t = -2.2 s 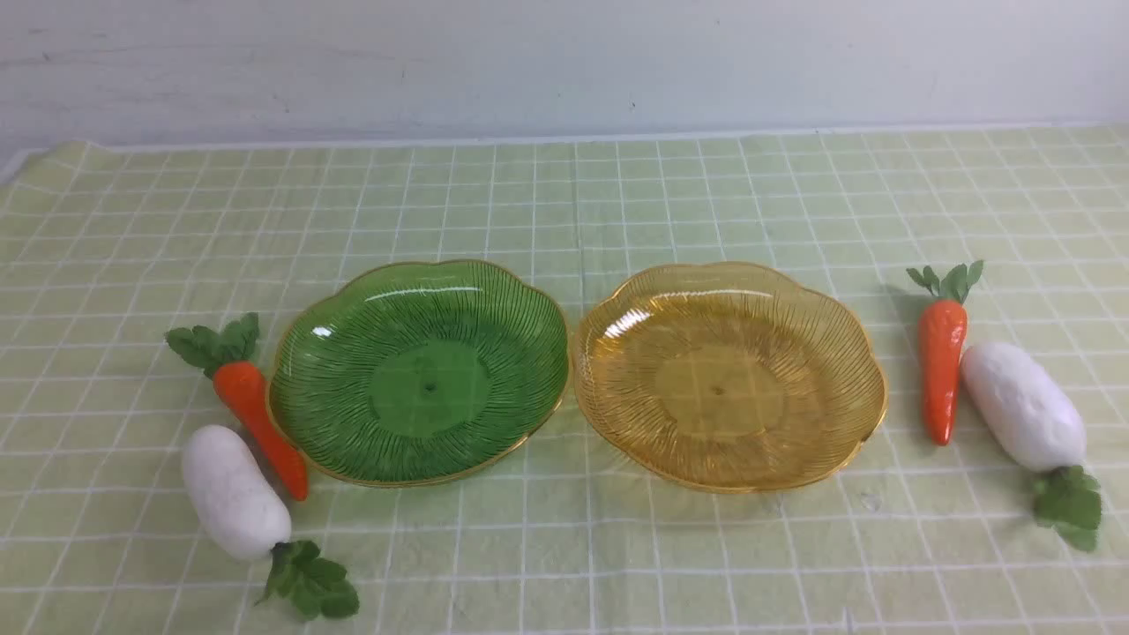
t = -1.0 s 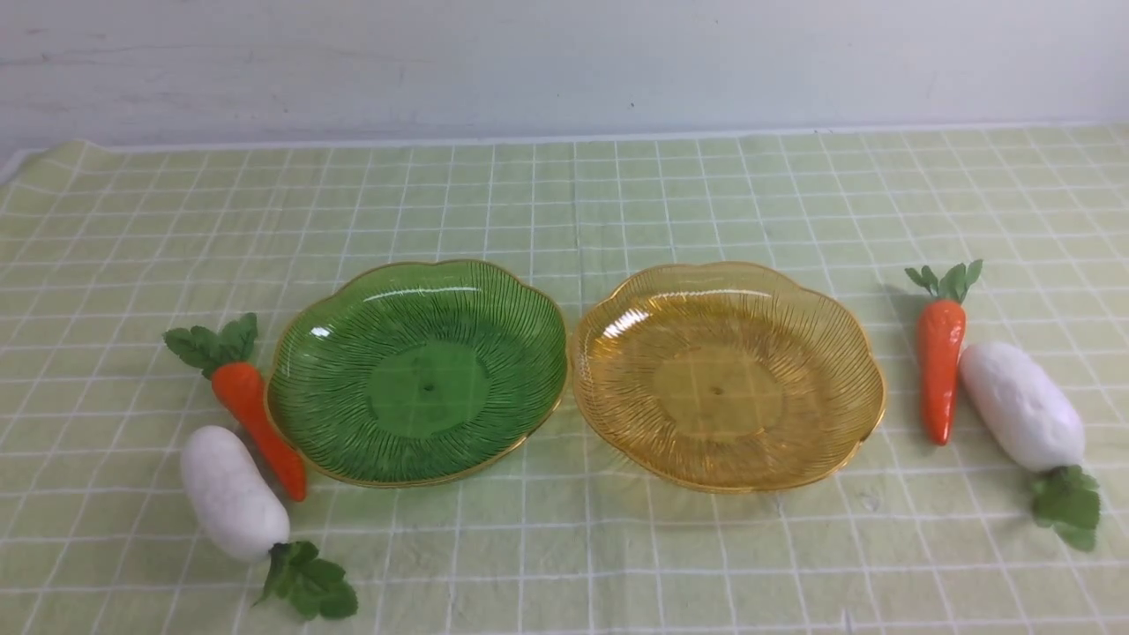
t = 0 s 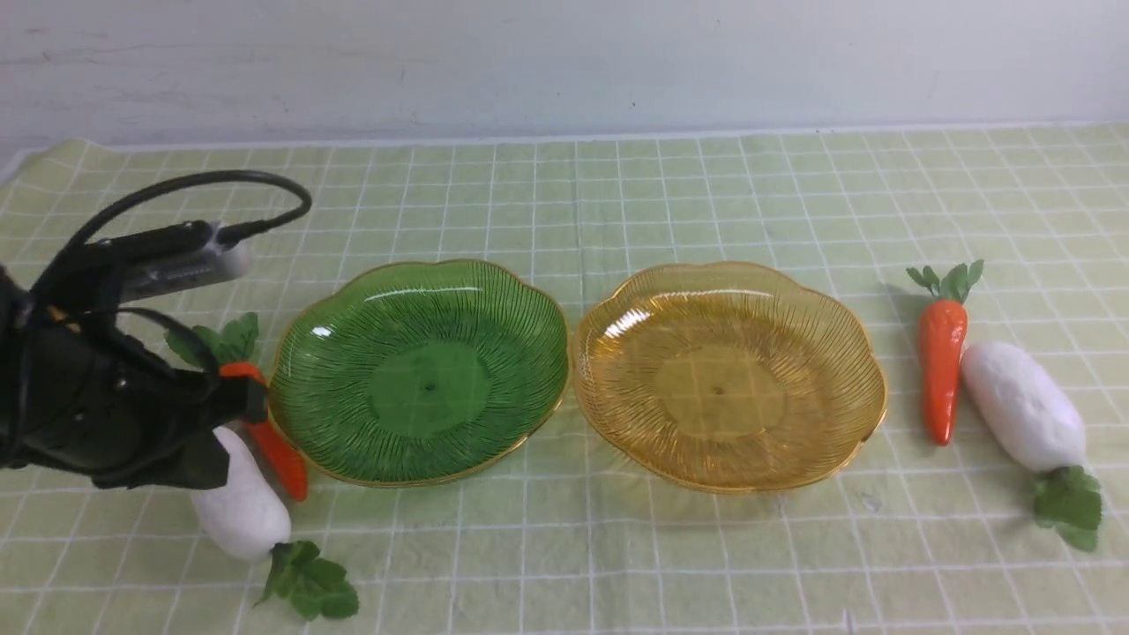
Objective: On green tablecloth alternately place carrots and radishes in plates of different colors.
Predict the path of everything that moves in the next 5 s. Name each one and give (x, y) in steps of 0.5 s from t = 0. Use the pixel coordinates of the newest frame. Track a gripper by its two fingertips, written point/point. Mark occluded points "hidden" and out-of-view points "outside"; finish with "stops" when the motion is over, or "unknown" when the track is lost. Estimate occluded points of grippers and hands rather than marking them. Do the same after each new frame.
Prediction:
white radish with leaves: (259, 517) (259, 517) (240, 525) (262, 470) (388, 300) (407, 325) (425, 350) (464, 367) (471, 383) stops
white radish with leaves: (1034, 434) (1034, 434) (1034, 434) (1034, 434) (1034, 434) (946, 362) (858, 291) (596, 279) (507, 298) (425, 341) (346, 390)
orange carrot: (245, 399) (245, 399) (245, 399) (245, 399) (245, 399) (245, 399) (245, 399) (245, 399) (245, 399) (222, 374) (192, 342)
robot's left gripper: (229, 469)/(229, 469) (191, 456)/(192, 456) (194, 488)/(269, 458) (162, 523)/(225, 507) (371, 305)/(422, 306) (383, 337)/(449, 347) (239, 235)/(240, 235) (166, 329)/(168, 328) (168, 369)/(237, 337) (210, 406)/(264, 377) (174, 334)/(213, 319)
robot's right gripper: outside outside outside outside (1051, 383)/(1096, 382) (991, 426)/(1067, 418) (923, 295)/(992, 299) (532, 263)/(586, 274) (478, 271)/(538, 290) (457, 222)/(521, 235) (566, 157)/(622, 146)

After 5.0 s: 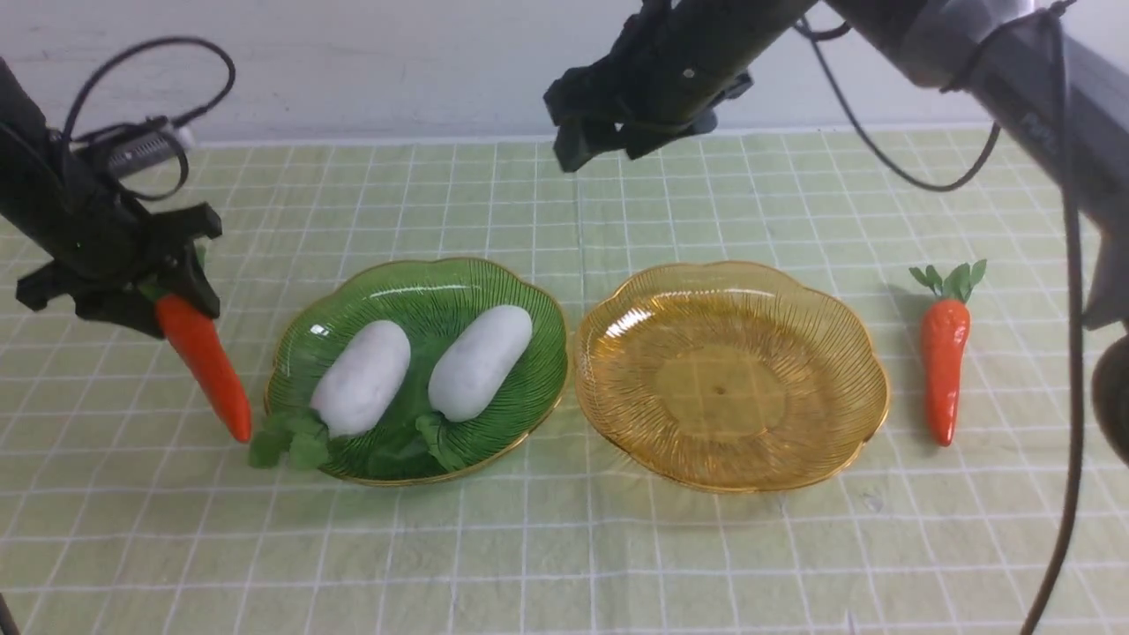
white radish with leaves: (346, 390) (362, 399) stops
orange carrot: (192, 342) (533, 243) (692, 374) (674, 386) stops
orange carrot: (946, 347) (946, 347) (947, 348) (932, 325) (832, 246) (752, 339) (720, 376) stops
robot's left gripper: (174, 334)/(213, 319) (504, 200)/(544, 193) (678, 347)/(719, 348) (615, 256)/(635, 257) (430, 51)/(430, 51) (190, 344)/(190, 344) (86, 476)/(86, 476) (82, 474)/(82, 474) outside outside outside
robot's right gripper: (566, 157)/(622, 146) (933, 156)/(934, 155) (926, 326)/(966, 331) (942, 340)/(973, 342) (799, 283)/(832, 284) (809, 214)/(854, 212) outside outside outside stops

